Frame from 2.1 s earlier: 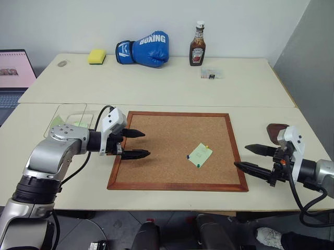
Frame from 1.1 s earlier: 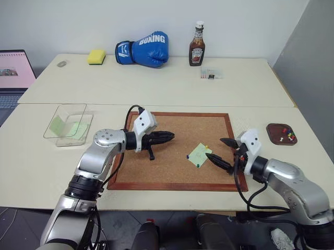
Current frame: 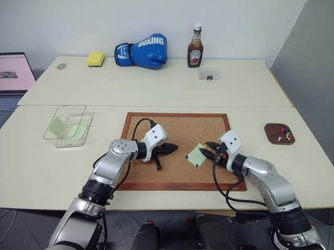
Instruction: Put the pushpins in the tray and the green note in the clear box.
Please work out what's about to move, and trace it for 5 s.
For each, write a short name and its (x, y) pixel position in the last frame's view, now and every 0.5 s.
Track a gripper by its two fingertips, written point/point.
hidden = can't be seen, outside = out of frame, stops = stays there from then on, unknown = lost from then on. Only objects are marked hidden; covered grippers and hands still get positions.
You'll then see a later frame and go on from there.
yellow pushpin: (206, 147) (206, 147) hidden hidden hidden hidden (275, 128) stops
right gripper: (205, 143)/(199, 148) (203, 144)/(201, 145) (206, 128)/(204, 130) (277, 124)/(275, 126) (282, 118)/(273, 119) (288, 110)/(272, 113) (295, 102)/(270, 106) (220, 133)/(208, 149) (205, 146)/(196, 162) (195, 157)/(191, 168) (193, 163)/(192, 166)

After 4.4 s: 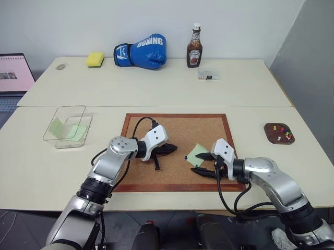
green pushpin: (197, 166) hidden hidden hidden hidden hidden hidden hidden hidden (279, 132) (278, 132)
right gripper: (195, 156)/(190, 169) (194, 162)/(192, 167) (195, 154)/(195, 156) (221, 142)/(220, 143) (273, 132)/(272, 134) (285, 129)/(280, 130) (288, 127)/(278, 129) (292, 125)/(276, 127) (266, 120)/(252, 126) (208, 139)/(200, 152) (188, 149)/(183, 163)

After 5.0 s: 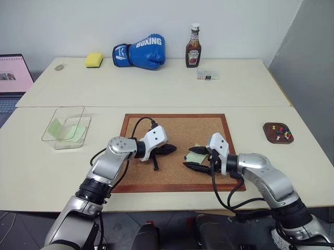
green paper note: (197, 156) (196, 156) (196, 157) (198, 142) (206, 139) (208, 133) (198, 134) (197, 135) (197, 137) (198, 140) (205, 142)
left gripper: (176, 147)/(176, 149) (175, 148)/(175, 149) (176, 149)/(176, 150) (176, 148)/(176, 149) (178, 127)/(181, 132) (184, 122)/(190, 130) (194, 132)/(203, 140) (199, 132)/(200, 134) (198, 135)/(199, 136) (198, 137)/(199, 139) (205, 138)/(205, 140)
right gripper: (188, 149)/(183, 163) (181, 152)/(177, 160) (181, 155)/(180, 159) (185, 135)/(185, 137) (193, 127)/(192, 128) (196, 119)/(195, 121) (187, 119)/(186, 120) (185, 119)/(185, 121) (198, 117)/(197, 118) (210, 114)/(209, 116) (238, 114)/(236, 115)

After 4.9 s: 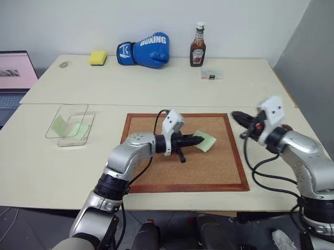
green paper note: (204, 141) (210, 143) (216, 146) (214, 146) (213, 146) (213, 145) (194, 128) (102, 92) (94, 106) (85, 120) (80, 129)
left gripper: (204, 137)/(204, 139) (210, 140)/(210, 141) (216, 142)/(217, 144) (215, 142)/(215, 144) (213, 142)/(214, 144) (213, 141)/(214, 143) (194, 124)/(195, 126) (102, 90)/(104, 91) (106, 97)/(118, 98) (111, 104)/(132, 105) (122, 118)/(150, 118)
right gripper: (233, 112)/(232, 114) (257, 120)/(255, 122) (281, 129)/(279, 130) (281, 128)/(277, 131) (282, 127)/(276, 131) (297, 109)/(273, 112) (243, 109)/(228, 123) (182, 95)/(169, 121) (199, 101)/(183, 121) (217, 107)/(198, 121) (235, 115)/(213, 124)

